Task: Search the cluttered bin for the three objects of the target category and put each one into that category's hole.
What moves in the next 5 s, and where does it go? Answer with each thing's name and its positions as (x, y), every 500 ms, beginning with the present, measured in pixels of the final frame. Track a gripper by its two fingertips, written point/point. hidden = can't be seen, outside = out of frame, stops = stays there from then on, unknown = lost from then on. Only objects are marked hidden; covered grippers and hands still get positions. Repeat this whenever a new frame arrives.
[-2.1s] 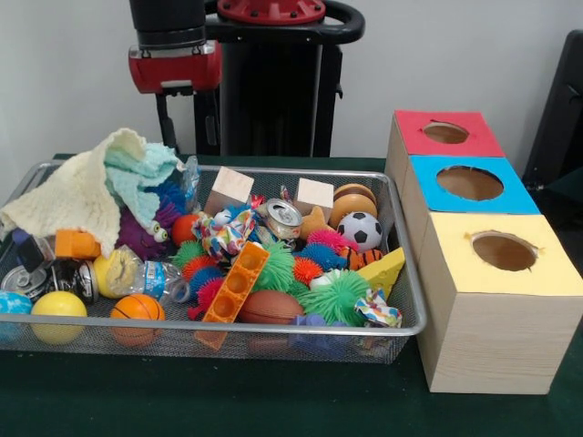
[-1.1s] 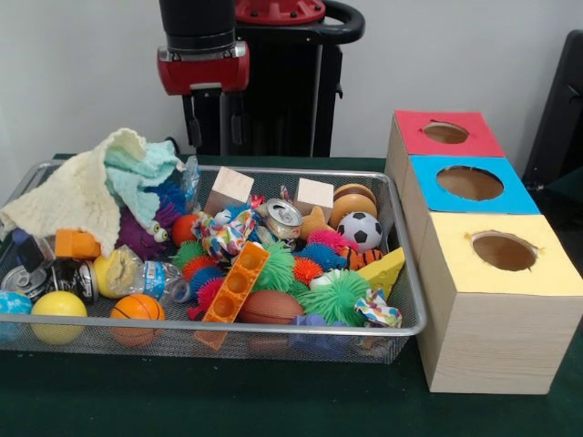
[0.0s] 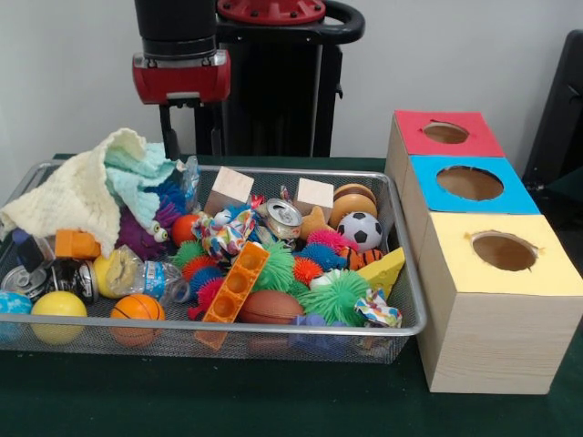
gripper: (210, 156)/(176, 158) (211, 164)/(177, 166) (207, 168)/(173, 171) (211, 171)/(178, 174) (218, 172)/(186, 175) (213, 173)/(180, 175) (202, 173)/(170, 175) (198, 172)/(166, 174) (201, 174)/(169, 176) (209, 179)/(178, 181) (210, 179)/(179, 181)

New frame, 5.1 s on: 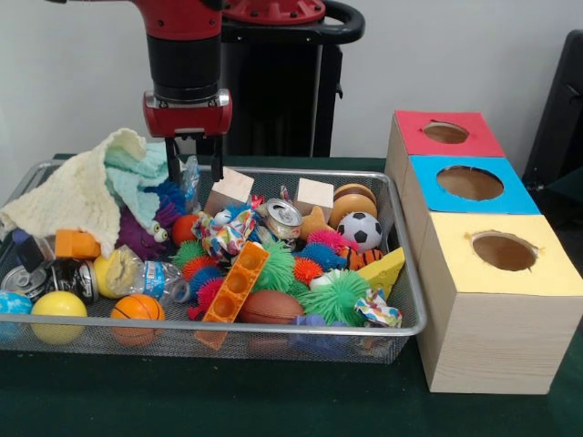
gripper: (210, 179)/(179, 181) (212, 180)/(181, 183) (212, 180)/(182, 183) (206, 180)/(176, 183) (200, 180)/(170, 183) (198, 181)/(172, 183) (185, 182)/(185, 182) (185, 182)/(185, 182) (197, 180)/(166, 182) (192, 180)/(161, 182) (184, 184)/(155, 186)

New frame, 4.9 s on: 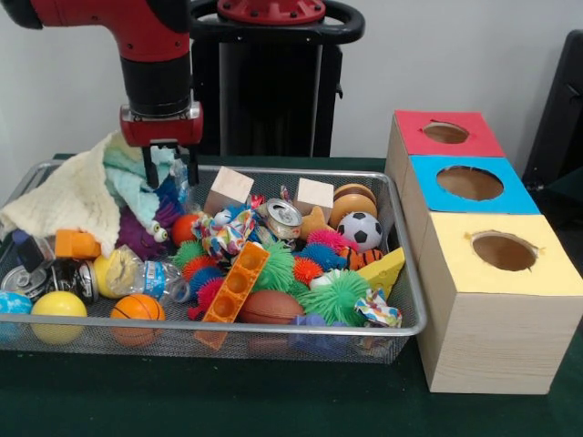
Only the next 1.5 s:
crushed clear plastic bottle: (182, 187) (171, 191) (162, 181) (148, 178)
mint green cloth: (135, 178) (128, 179) (121, 180) (116, 183)
cream knitted cloth: (74, 195) (68, 196) (60, 199) (54, 201)
gripper: (187, 184)/(158, 186) (166, 182)/(138, 184) (148, 182)/(120, 184) (131, 190)/(104, 192)

